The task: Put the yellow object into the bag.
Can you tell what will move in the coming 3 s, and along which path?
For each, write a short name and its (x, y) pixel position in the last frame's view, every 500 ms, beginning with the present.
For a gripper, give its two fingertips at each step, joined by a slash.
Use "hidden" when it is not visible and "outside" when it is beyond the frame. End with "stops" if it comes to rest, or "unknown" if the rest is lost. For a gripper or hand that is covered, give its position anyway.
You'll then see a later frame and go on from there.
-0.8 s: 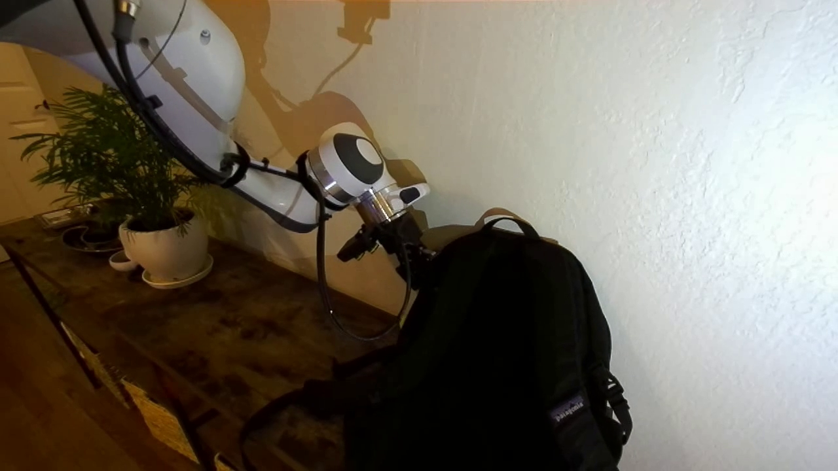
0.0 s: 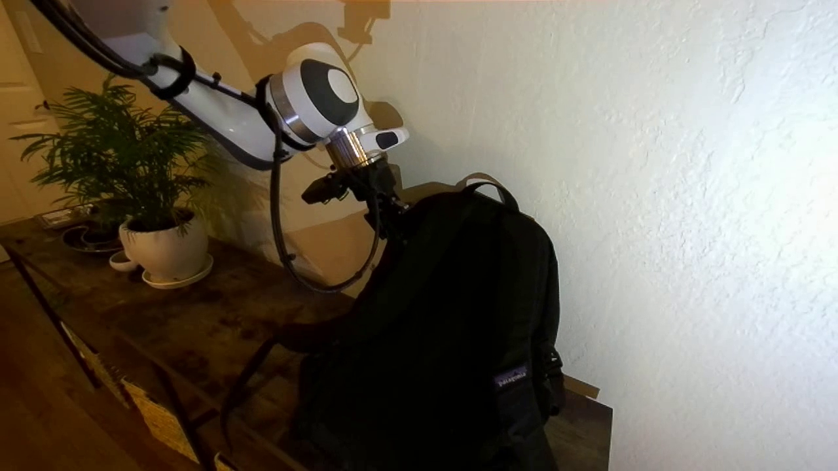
black backpack: (437, 343) (418, 331) (400, 318) (391, 322) (386, 332) stops
gripper: (412, 258)/(407, 258) (400, 243)/(394, 241) (382, 216)/(377, 215) (363, 245)/(358, 243) (350, 254)/(333, 249) (318, 244)/(287, 231) (290, 239)/(257, 224)

